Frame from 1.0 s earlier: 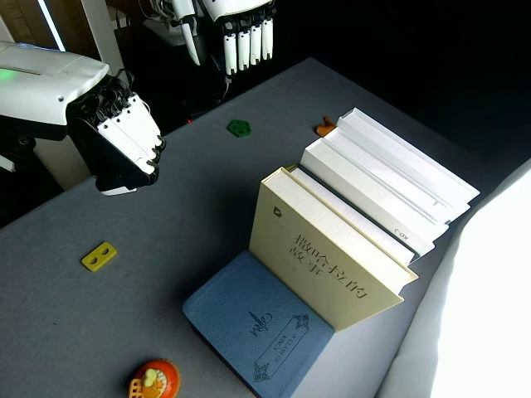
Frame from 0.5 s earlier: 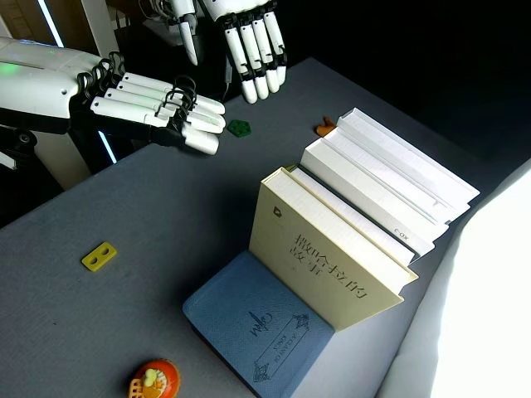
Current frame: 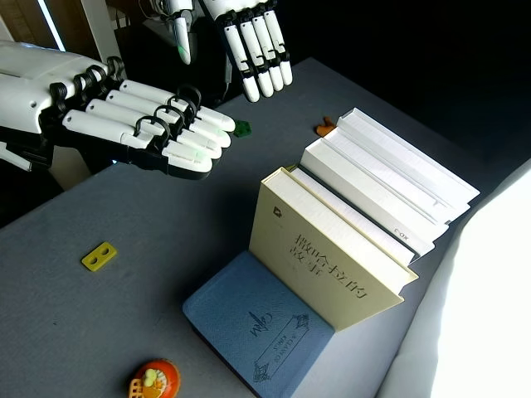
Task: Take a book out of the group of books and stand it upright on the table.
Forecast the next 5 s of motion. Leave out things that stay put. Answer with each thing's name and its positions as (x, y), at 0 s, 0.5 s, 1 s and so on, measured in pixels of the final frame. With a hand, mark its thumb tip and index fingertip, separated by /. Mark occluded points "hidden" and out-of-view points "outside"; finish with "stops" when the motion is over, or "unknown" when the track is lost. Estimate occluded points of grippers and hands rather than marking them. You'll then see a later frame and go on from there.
black hardcover book: (332, 240) (332, 240) (333, 240) (335, 238) (335, 237) (335, 238) (334, 239) (330, 243) (316, 248) (295, 231) (269, 215)
cream book with Chinese title: (325, 252) (325, 252) (326, 252) (329, 249) (329, 249) (329, 249) (328, 251) (324, 257) (312, 268) (314, 263) (314, 261)
left robot hand: (159, 133)/(234, 126) (189, 134)/(263, 136) (235, 135)/(311, 149) (261, 131)/(341, 160) (265, 124)/(352, 146) (267, 124)/(356, 141) (266, 133)/(348, 150) (260, 142)/(335, 163) (236, 146)/(304, 167) (212, 137)/(271, 142) (193, 159)/(227, 148)
right robot hand: (187, 63)/(254, 101) (194, 62)/(252, 101) (188, 61)/(256, 100) (197, 66)/(265, 100) stops

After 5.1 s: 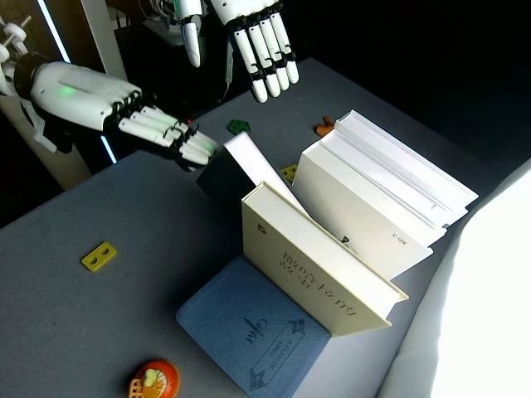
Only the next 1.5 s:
left robot hand: (189, 163)/(218, 149) (183, 167)/(208, 151) (174, 139)/(190, 121) (126, 139)/(128, 148)
right robot hand: (197, 66)/(262, 102) (198, 66)/(263, 101) (197, 66)/(262, 101) (200, 67)/(246, 75)

